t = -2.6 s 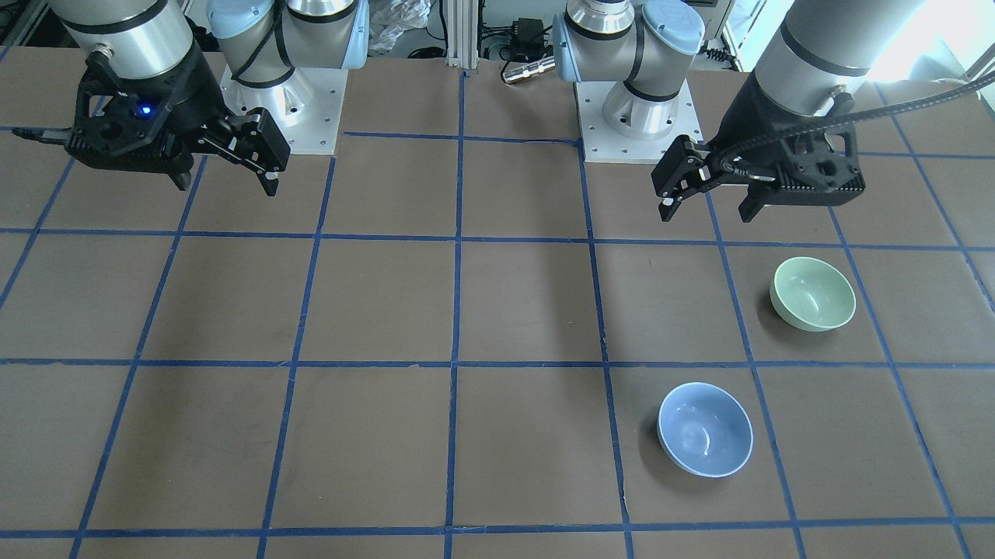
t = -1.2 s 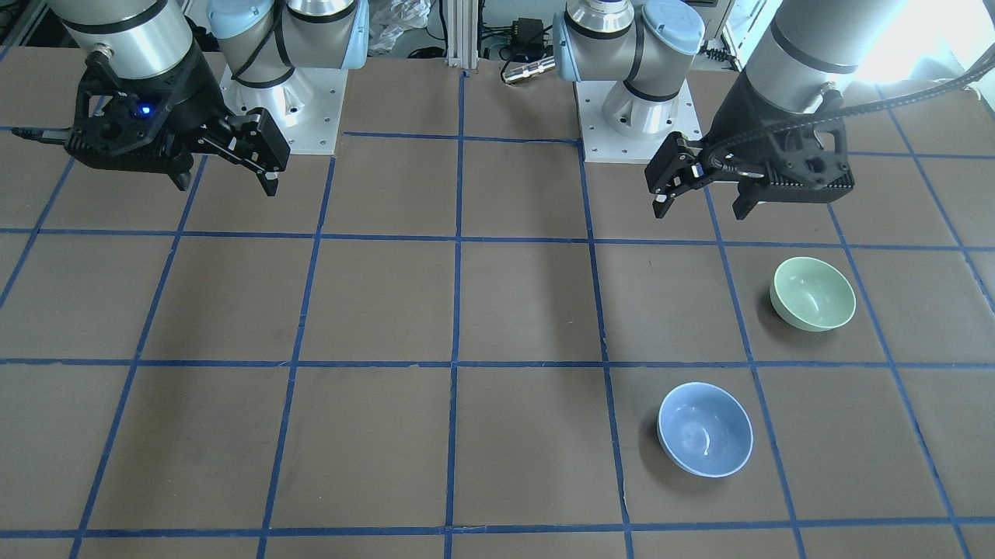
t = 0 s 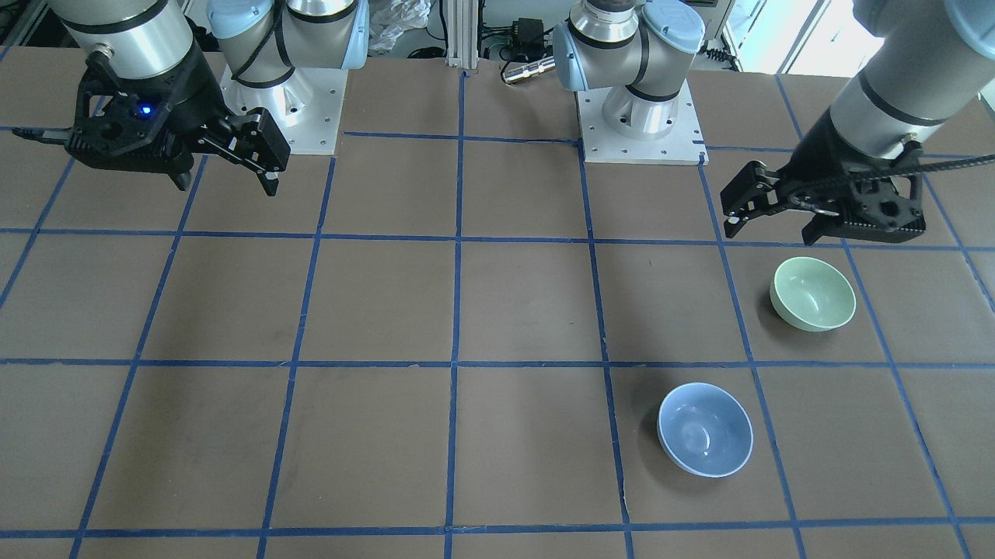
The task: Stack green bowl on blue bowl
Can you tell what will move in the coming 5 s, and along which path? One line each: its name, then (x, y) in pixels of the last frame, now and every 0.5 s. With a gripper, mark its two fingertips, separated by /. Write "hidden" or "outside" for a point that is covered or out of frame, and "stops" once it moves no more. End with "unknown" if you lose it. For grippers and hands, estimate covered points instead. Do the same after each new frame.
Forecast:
green bowl: (813, 293) (813, 293) (813, 293) (813, 293) (813, 293) (813, 293) (815, 295) (820, 302) (826, 309) (801, 344) (769, 385)
robot's left gripper: (810, 244)/(740, 236) (864, 265)/(800, 256) (903, 284)/(844, 274) (895, 293)/(842, 285) (873, 298)/(825, 290) (865, 304)/(823, 297) (842, 301)/(834, 300) (853, 300)/(851, 300) (856, 322)/(853, 322) (827, 352)/(824, 352) (783, 393)/(780, 394)

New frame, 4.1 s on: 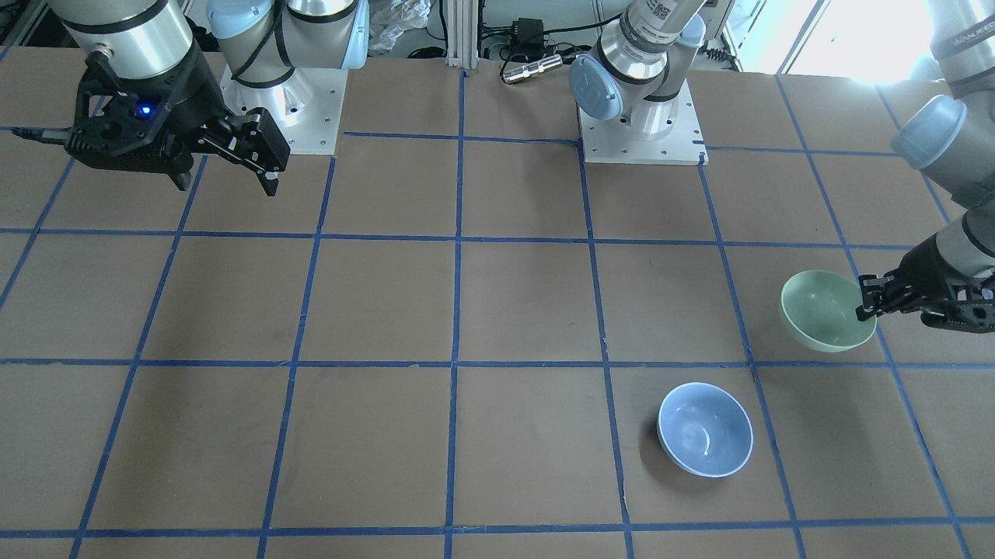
green bowl: (827, 311) (795, 352) (763, 393) (737, 422) (724, 421) (713, 425) stops
robot's left gripper: (850, 328)/(847, 328) (820, 358)/(817, 358) (783, 400)/(780, 400) (771, 419)/(769, 420) (759, 417)/(756, 418) (754, 415)/(749, 415) (770, 412)/(730, 414) (739, 384)/(686, 384) (727, 295)/(654, 297) (723, 233)/(646, 234) (724, 217)/(646, 217)

